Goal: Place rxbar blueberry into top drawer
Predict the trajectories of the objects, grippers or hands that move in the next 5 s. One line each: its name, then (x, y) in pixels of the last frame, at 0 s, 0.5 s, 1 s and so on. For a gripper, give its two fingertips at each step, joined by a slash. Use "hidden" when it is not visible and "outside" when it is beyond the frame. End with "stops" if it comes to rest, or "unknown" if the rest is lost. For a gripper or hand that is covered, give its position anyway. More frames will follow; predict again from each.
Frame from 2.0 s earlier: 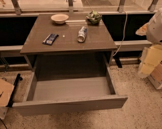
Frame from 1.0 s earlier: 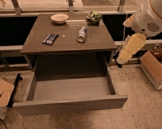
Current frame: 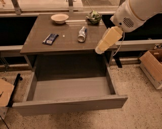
robot gripper: (98, 52)/(99, 45) (80, 48)/(82, 42) (70, 43)/(72, 37) (65, 39)/(68, 34) (63, 39)/(65, 34) (53, 40)/(56, 35) (46, 40)/(49, 35) (40, 41)/(44, 36) (40, 41)/(44, 37) (42, 40)/(45, 37) (45, 39)/(47, 37)

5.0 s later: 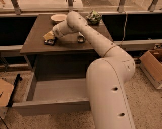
robot gripper: (45, 39)/(47, 37) (46, 38)/(47, 37) (46, 38)/(47, 37) (46, 38)/(47, 37) (46, 38)/(47, 37) (42, 41)/(45, 37) (39, 43)/(44, 37) (41, 43)/(46, 37) (44, 45)/(48, 39) (47, 46)/(50, 41) (44, 47)/(48, 41)

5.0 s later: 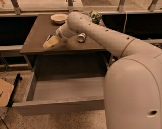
robot gripper: (44, 47)/(48, 41) (43, 46)/(47, 40) (43, 46)/(47, 41) (45, 43)/(47, 41) (45, 42)/(47, 41) (45, 42)/(47, 41) (45, 42)/(47, 41) (45, 42)/(47, 41) (44, 44)/(46, 41) (41, 46)/(45, 40) (41, 45)/(45, 39)

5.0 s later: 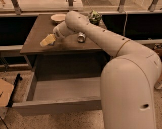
blue rxbar wrapper: (50, 40) (50, 40) (50, 40) (50, 40) (50, 40) (49, 39) (49, 37) (50, 36) (52, 48) (58, 65) (73, 83)
robot gripper: (41, 45)/(45, 39) (40, 44)/(44, 38) (40, 44)/(44, 38) (41, 43)/(45, 38) (43, 43)/(45, 39) (44, 42)/(46, 40) (43, 40)/(45, 38) (44, 39)/(45, 37) (46, 52)/(48, 49) (53, 69)/(54, 66) (69, 86)/(69, 83)

